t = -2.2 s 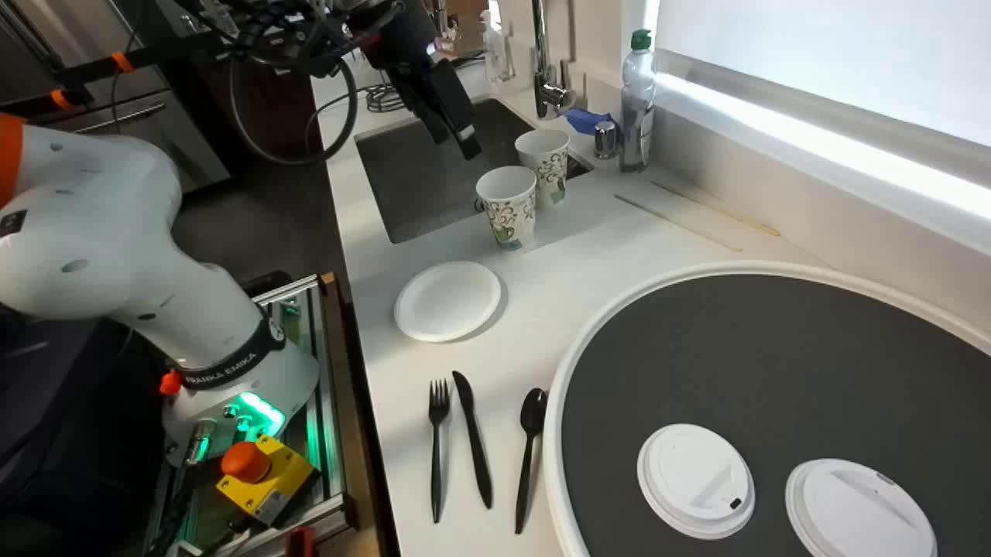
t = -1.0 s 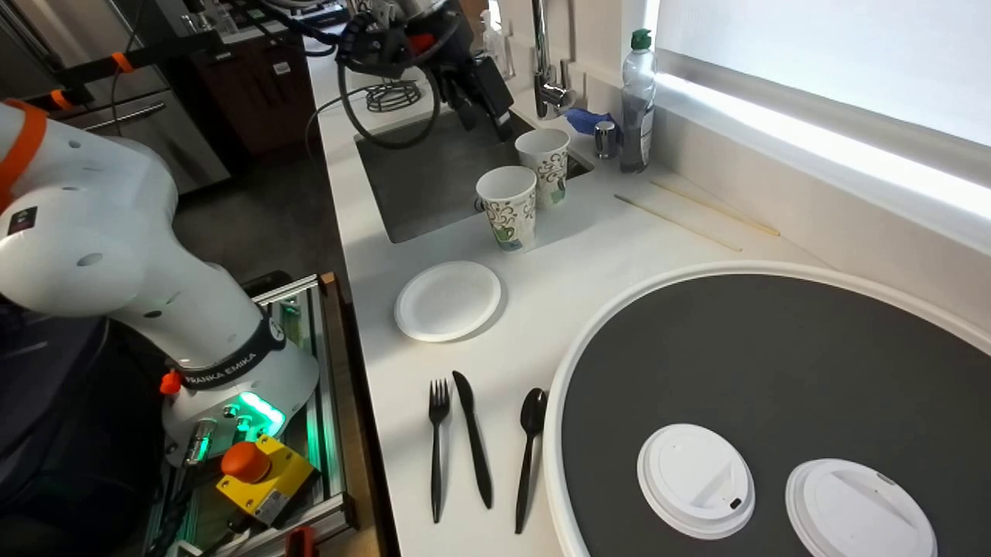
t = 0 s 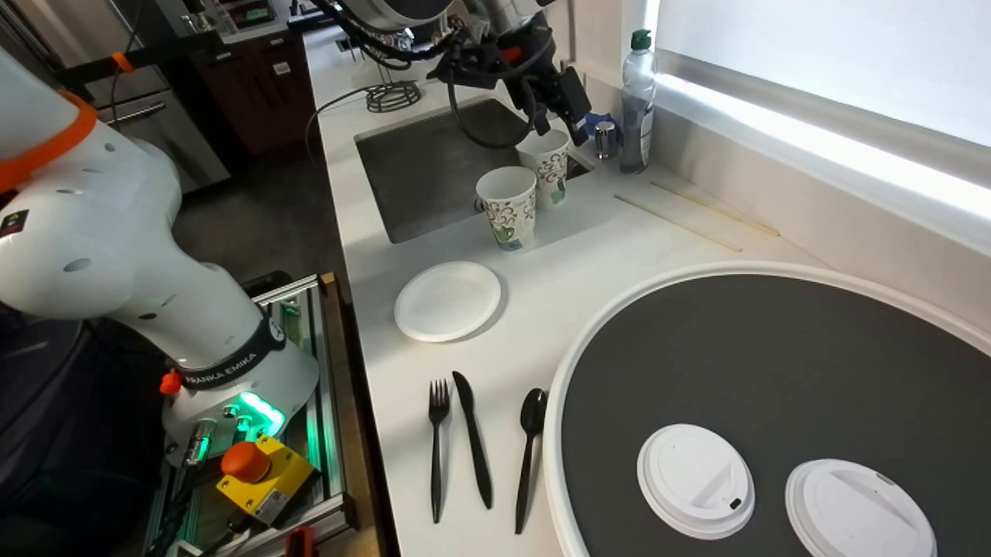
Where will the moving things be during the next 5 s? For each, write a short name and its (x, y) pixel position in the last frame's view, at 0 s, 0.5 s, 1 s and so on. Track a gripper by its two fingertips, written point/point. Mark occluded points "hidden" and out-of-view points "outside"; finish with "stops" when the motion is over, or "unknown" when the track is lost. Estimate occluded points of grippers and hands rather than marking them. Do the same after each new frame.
patterned paper cup: (543, 167) (543, 167) (543, 167) (543, 167) (545, 168) (544, 162) (538, 124) (539, 78) (538, 39) (525, 19) (510, 20)
gripper: (581, 142)/(546, 134) (588, 147)/(553, 139) (587, 149)/(553, 141) (583, 151)/(553, 146) (569, 157)/(562, 156) (563, 146)/(562, 146) (549, 95)/(547, 95) (545, 40)/(543, 41) (538, 6)/(536, 7) outside outside

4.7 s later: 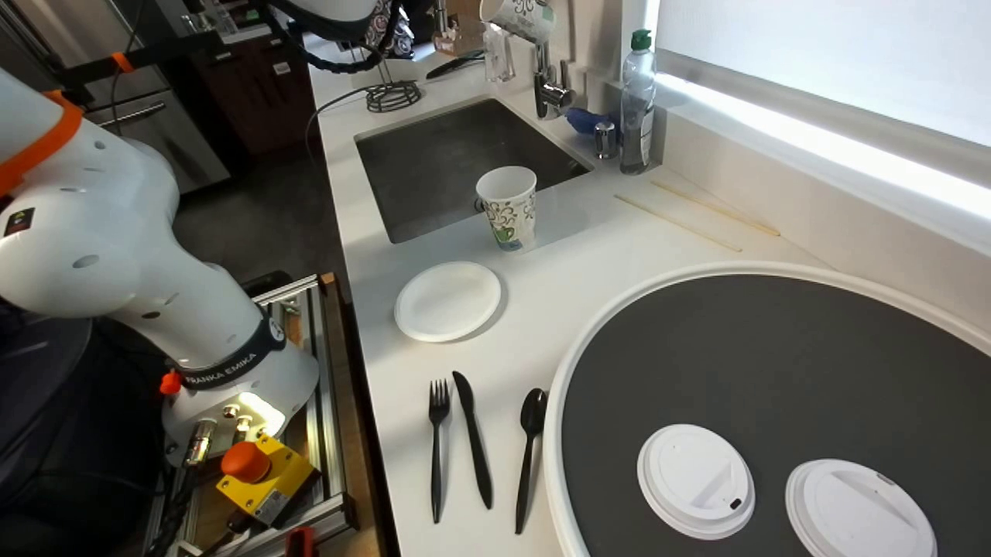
patterned paper cup: (519, 14) (505, 23) (487, 58) (482, 91) (491, 78) (499, 53) (485, 59) (469, 63) (445, 61) (432, 52) (437, 38)
gripper: outside outside (488, 31)/(487, 32) (474, 82)/(473, 83) (495, 30)/(494, 31) (498, 13)/(496, 14) (482, 23)/(480, 25) (480, 25)/(479, 27) (456, 29)/(454, 30) (437, 30)/(436, 30) (447, 11)/(446, 11)

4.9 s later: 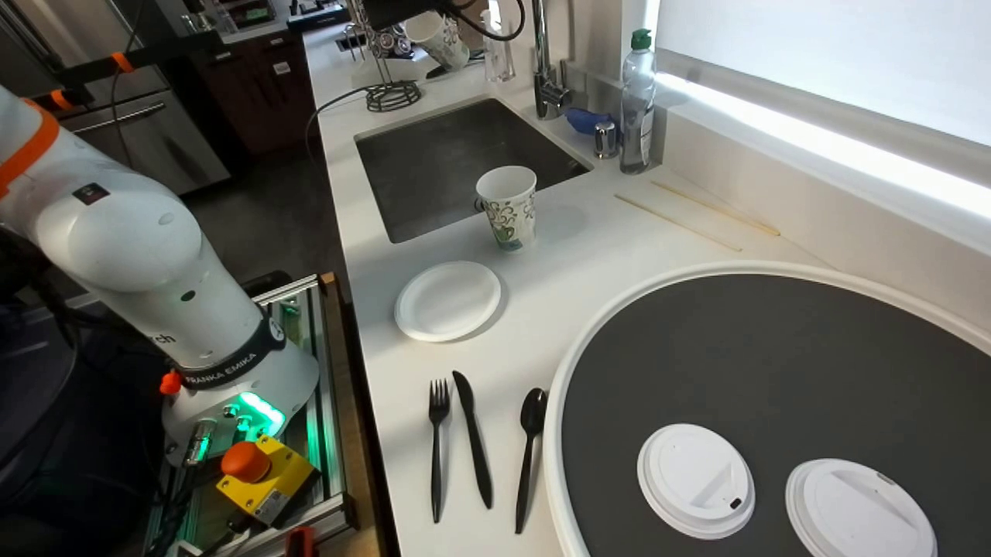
patterned paper cup: (437, 39) (442, 31) (453, 16) (457, 5) hidden hidden hidden hidden hidden hidden hidden
gripper: (447, 13)/(445, 14) (446, 0)/(444, 1) outside outside outside outside outside outside outside stops

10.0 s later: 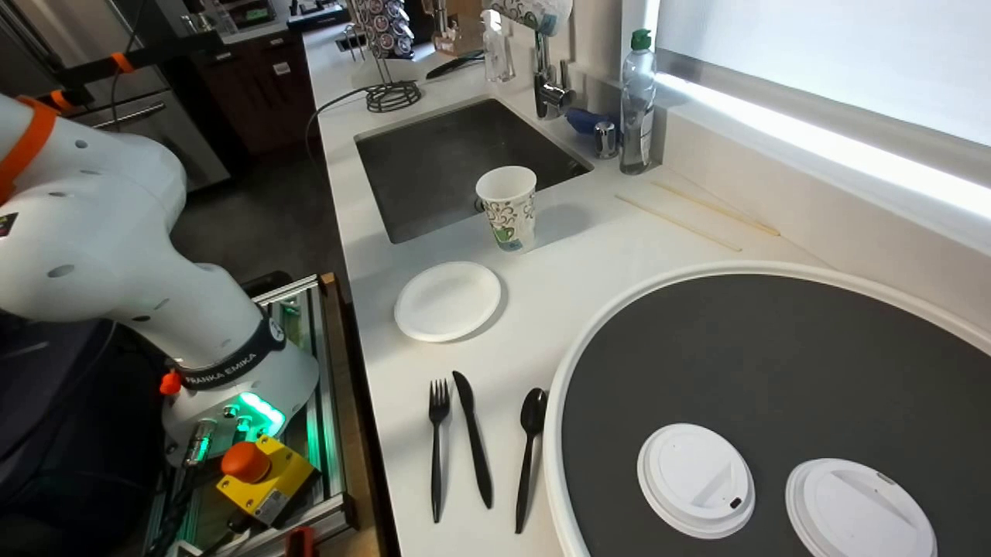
patterned paper cup: (528, 3) (520, 37) (514, 71) (518, 97) (520, 97) (516, 121) (515, 132) (515, 144) (518, 158) (523, 167) (527, 170)
gripper: outside outside (519, 33)/(518, 34) (527, 61)/(525, 63) (529, 62)/(527, 63) (528, 88)/(526, 89) (529, 101)/(527, 102) (529, 110)/(528, 111) (532, 129)/(531, 130) (538, 140)/(537, 140) (545, 142)/(538, 146)

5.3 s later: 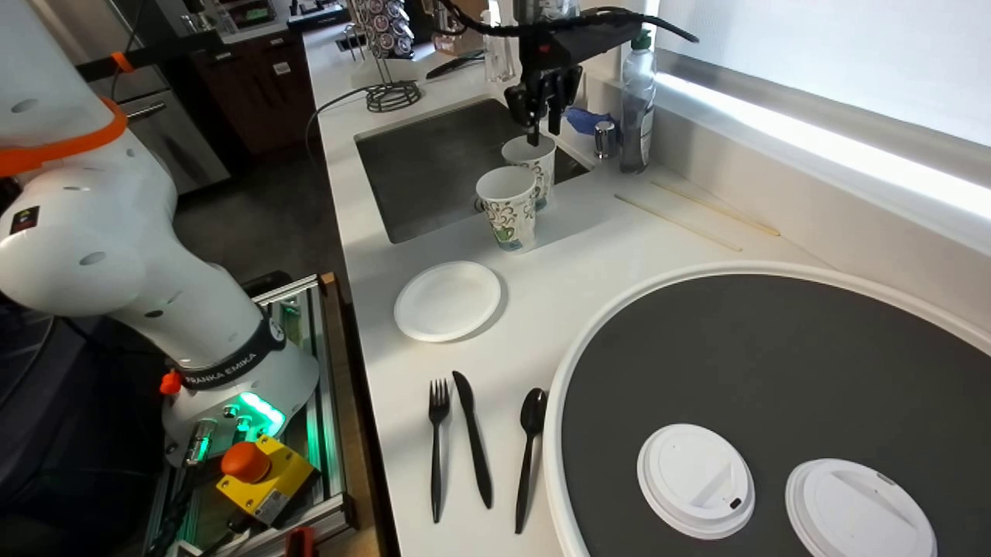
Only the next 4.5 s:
gripper: (553, 136)/(534, 146) (573, 105)/(536, 126) (580, 63)/(545, 91) (572, 44)/(542, 78) (581, 47)/(546, 80) (591, 51)/(540, 75) (570, 54)/(513, 71) (578, 34)/(532, 64) (560, 33)/(527, 71) (566, 34)/(530, 73)

